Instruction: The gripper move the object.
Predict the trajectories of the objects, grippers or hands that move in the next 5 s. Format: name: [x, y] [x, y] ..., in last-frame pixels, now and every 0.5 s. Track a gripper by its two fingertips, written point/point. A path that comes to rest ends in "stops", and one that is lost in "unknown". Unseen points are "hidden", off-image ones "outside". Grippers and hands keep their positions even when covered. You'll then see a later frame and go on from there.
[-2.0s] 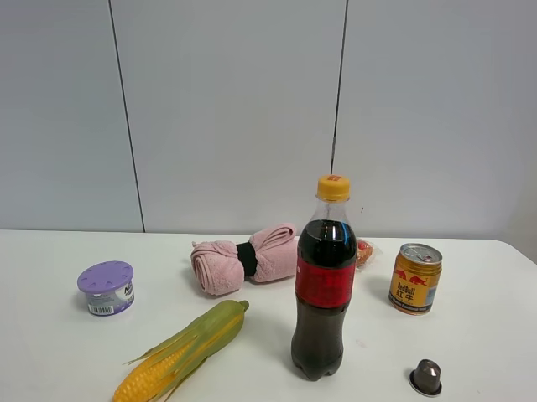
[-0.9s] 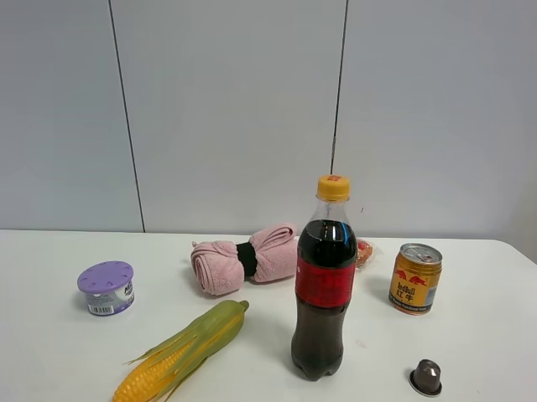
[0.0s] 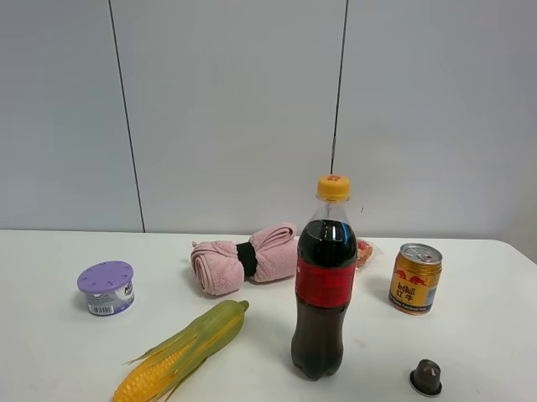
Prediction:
gold Red Bull can: [415, 279] [415, 279] [415, 279] [415, 279] [415, 279] [415, 279] [415, 279] [415, 279] [415, 279] [415, 279] [441, 222]
black robot gripper: outside outside [476, 183]/[535, 196] [432, 212]/[500, 221] [400, 227]/[465, 227] [392, 239]/[454, 233] [384, 264]/[445, 258] [382, 278]/[442, 273] [382, 280]/[441, 275] [391, 279]/[437, 273] [414, 220]/[463, 215]

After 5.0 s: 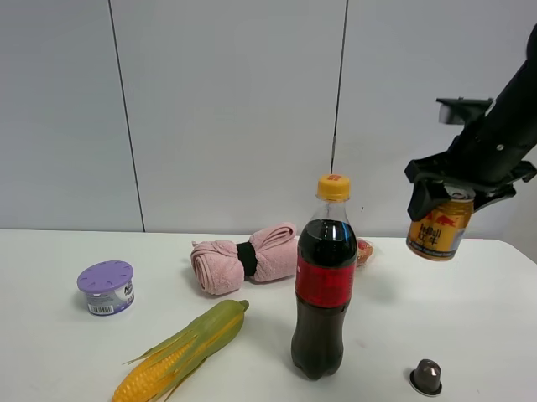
gold Red Bull can: [441, 222] [416, 94] [281, 110] [175, 185] [123, 250] [95, 307] [97, 332] stops
black robot gripper: [414, 220]/[463, 215] [385, 92]/[446, 82] [250, 111]/[306, 98] [144, 190]/[196, 171] [90, 260]/[143, 233] [60, 322]/[115, 284] [65, 350]/[117, 307] [66, 357]/[117, 313] [66, 357]/[116, 313] [65, 357]/[116, 313] outside

